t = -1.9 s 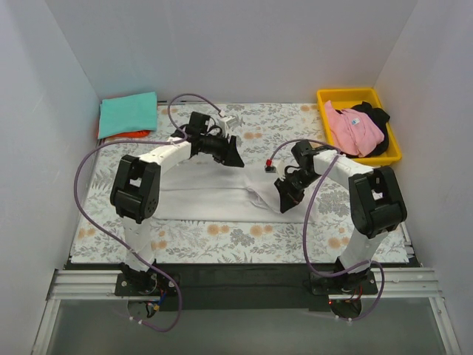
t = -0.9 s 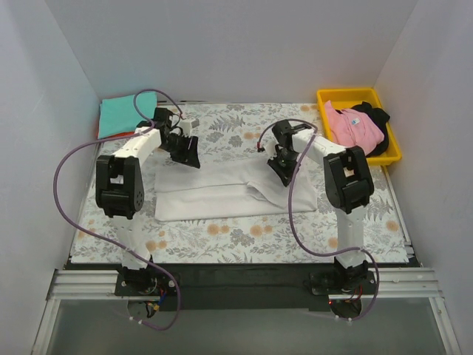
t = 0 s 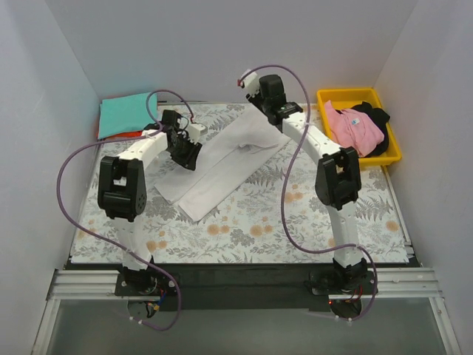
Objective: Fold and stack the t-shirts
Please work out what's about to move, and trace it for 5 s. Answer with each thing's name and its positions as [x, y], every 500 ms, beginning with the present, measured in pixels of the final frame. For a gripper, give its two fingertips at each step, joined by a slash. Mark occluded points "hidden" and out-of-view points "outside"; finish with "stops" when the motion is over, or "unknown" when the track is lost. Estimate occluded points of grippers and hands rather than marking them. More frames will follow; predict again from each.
white t-shirt: [220, 162] [227, 168] [241, 177] [255, 186] [249, 186] [239, 171] [236, 165] stops
robot's left gripper: [189, 165]/[195, 169] [193, 183]/[197, 187] [254, 217]/[256, 222] [244, 160]/[247, 161] [234, 168]/[237, 168] [222, 155]/[224, 155] [220, 147]/[227, 147] [205, 105]/[220, 119] [203, 221]/[204, 242] [207, 218]/[208, 235] [213, 216]/[214, 228]
robot's right gripper: [265, 103]/[271, 96] [292, 121]/[299, 116] [304, 143]/[308, 142] [285, 166]/[285, 166] [269, 185]/[269, 185] [254, 167]/[254, 167] [247, 162]/[254, 158] [256, 120]/[267, 98] [274, 234]/[270, 213] [261, 224]/[258, 211] [255, 215]/[254, 212]

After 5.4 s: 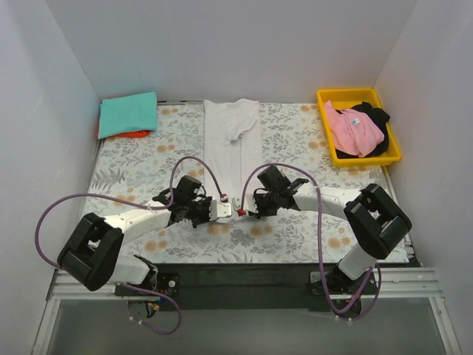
white t-shirt: [234, 162] [236, 169] [236, 177] [236, 177] [236, 177] [236, 177] [236, 177] [236, 177] [235, 177] [235, 177] [236, 181]
robot's left gripper: [214, 219]/[214, 220] [217, 212]/[217, 213] [217, 190]/[217, 192] [214, 180]/[214, 181] [216, 178]/[216, 180] [210, 155]/[214, 165] [212, 195]/[214, 207] [211, 214]/[212, 227] [210, 219]/[210, 224] stops
robot's right gripper: [256, 212]/[256, 212] [258, 214]/[258, 214] [255, 191]/[255, 191] [256, 185]/[256, 185] [256, 185]/[256, 185] [260, 176]/[259, 157] [258, 198]/[257, 190] [260, 220]/[259, 213] [261, 220]/[260, 212] [262, 224]/[261, 217] [261, 218]/[261, 218]

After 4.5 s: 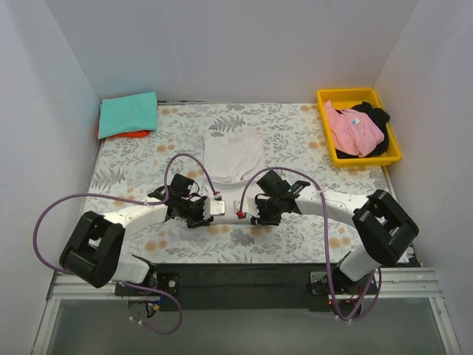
white t-shirt: [235, 177] [236, 181] [238, 185] [240, 200] [240, 202] [240, 208] [241, 220] [241, 223] [241, 223] [241, 223] [241, 218]
robot's left gripper: [210, 219]/[210, 225] [210, 219]/[210, 220] [217, 177]/[217, 179] [211, 194]/[211, 195] [214, 178]/[215, 179] [212, 197]/[212, 198] [222, 186]/[224, 199] [236, 200]/[238, 208] [238, 203]/[238, 204] [237, 199]/[237, 200] [239, 187]/[239, 188]
robot's right gripper: [263, 225]/[261, 217] [262, 218]/[262, 218] [261, 177]/[261, 177] [270, 194]/[270, 194] [266, 183]/[266, 183] [263, 202]/[263, 202] [257, 186]/[257, 185] [246, 186]/[246, 186] [242, 188]/[242, 188] [236, 202]/[236, 202] [236, 204]/[236, 204]

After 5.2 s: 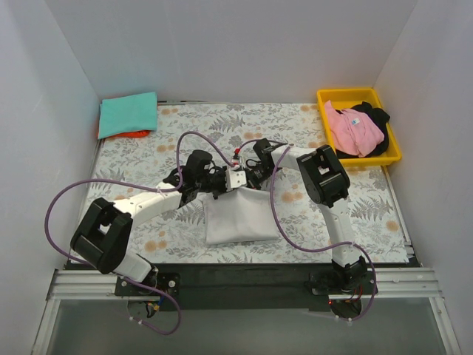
white t-shirt: [241, 217] [241, 216] [241, 216] [241, 216] [241, 216] [239, 213] [238, 208] [238, 203] [241, 203] [245, 202] [246, 195]
robot's left gripper: [238, 186]/[239, 187] [233, 182]/[236, 193] [213, 178]/[218, 185] [211, 181]/[219, 184] [210, 188]/[217, 189] [211, 184]/[212, 184] [205, 185]/[206, 185] [207, 178]/[208, 178] [212, 177]/[212, 177] [215, 173]/[217, 173] [212, 159]/[224, 162]
robot's right gripper: [236, 204]/[236, 204] [238, 197]/[238, 197] [243, 177]/[246, 173] [266, 183]/[273, 176] [264, 194]/[268, 188] [266, 190]/[266, 190] [264, 181]/[264, 181] [266, 176]/[266, 176] [273, 184]/[273, 184] [273, 177]/[273, 177] [265, 164]/[276, 155]

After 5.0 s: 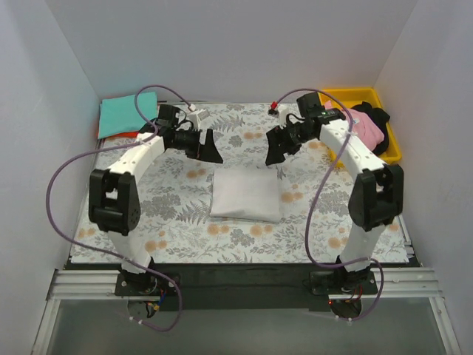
white t-shirt: [246, 195] [246, 195] [241, 193] [239, 190] [239, 190] [239, 190] [241, 189] [242, 189] [242, 188] [235, 186] [217, 164]
robot's left gripper: [212, 159]/[224, 162] [232, 210]/[242, 203] [216, 207]/[227, 199] [180, 189]/[191, 176] [175, 195]/[186, 180] [175, 196]/[187, 180] [181, 202]/[191, 185] [198, 198]/[205, 179] [215, 193]/[220, 180] [217, 185]/[218, 182] [207, 159]/[208, 158]
robot's right gripper: [265, 164]/[276, 155] [252, 213]/[261, 216] [257, 207]/[267, 209] [228, 200]/[233, 189] [205, 213]/[207, 205] [206, 218]/[208, 210] [209, 206]/[209, 206] [210, 194]/[210, 194] [208, 193]/[208, 193] [203, 190]/[203, 190] [225, 180]/[235, 168]

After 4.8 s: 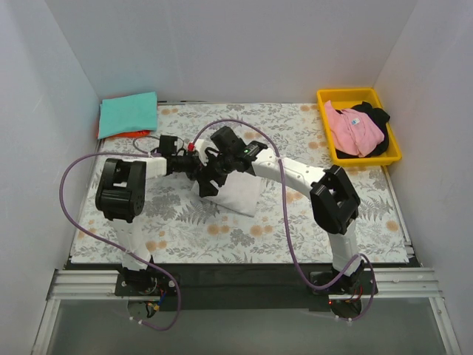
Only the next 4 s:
white t-shirt: [231, 183] [200, 142] [163, 126] [148, 111] [139, 102] [137, 105] [135, 111] [131, 113] [130, 114]
robot's left gripper: [217, 174]/[217, 173] [194, 135]/[195, 135] [156, 120]/[158, 120] [141, 100]/[143, 101] [131, 91]/[133, 92] [124, 94]/[125, 95] [115, 103]/[121, 106] [97, 81]/[119, 85] [176, 85]/[197, 94]
robot's right gripper: [200, 194]/[206, 180] [238, 174]/[249, 163] [238, 175]/[248, 164] [238, 176]/[248, 165] [238, 176]/[248, 166] [237, 178]/[247, 168] [236, 182]/[246, 172] [240, 177]/[252, 167] [286, 149]/[304, 141]

